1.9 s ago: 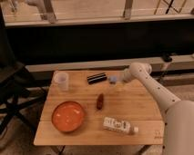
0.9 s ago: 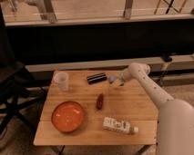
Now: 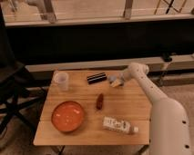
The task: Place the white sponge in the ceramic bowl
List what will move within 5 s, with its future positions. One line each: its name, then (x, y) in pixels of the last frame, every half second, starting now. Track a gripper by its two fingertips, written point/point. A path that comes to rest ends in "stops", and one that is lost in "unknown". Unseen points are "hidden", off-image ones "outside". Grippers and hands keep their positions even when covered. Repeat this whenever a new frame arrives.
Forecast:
pale blue-white sponge: (113, 80) (113, 80) (112, 79) (112, 80) (113, 80) (113, 80) (114, 81) (113, 83) (111, 85) (109, 88) (106, 91)
robot's right gripper: (113, 86)/(121, 76) (113, 86)/(121, 77) (115, 83)/(118, 80) (117, 82)/(117, 81) (118, 81)/(119, 81) (119, 81)/(119, 80) (118, 82)/(119, 82) (118, 84)/(119, 83) (116, 87)/(116, 86) (114, 88)/(114, 87) (110, 91)/(110, 90)

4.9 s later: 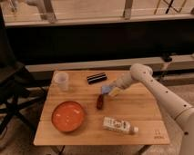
pale blue-white sponge: (107, 90) (103, 94) (98, 100) (93, 104) (87, 108) (82, 112) (77, 115) (72, 119) (69, 123) (67, 125) (66, 125)
robot's right gripper: (111, 90)/(111, 89) (108, 94)/(108, 93) (102, 99)/(102, 98) (97, 102)/(97, 101) (92, 106)/(92, 105) (88, 110)/(88, 109) (82, 112)/(82, 111) (77, 117)/(77, 115) (73, 119)/(73, 118) (72, 126)/(69, 117) (76, 131)/(67, 112)

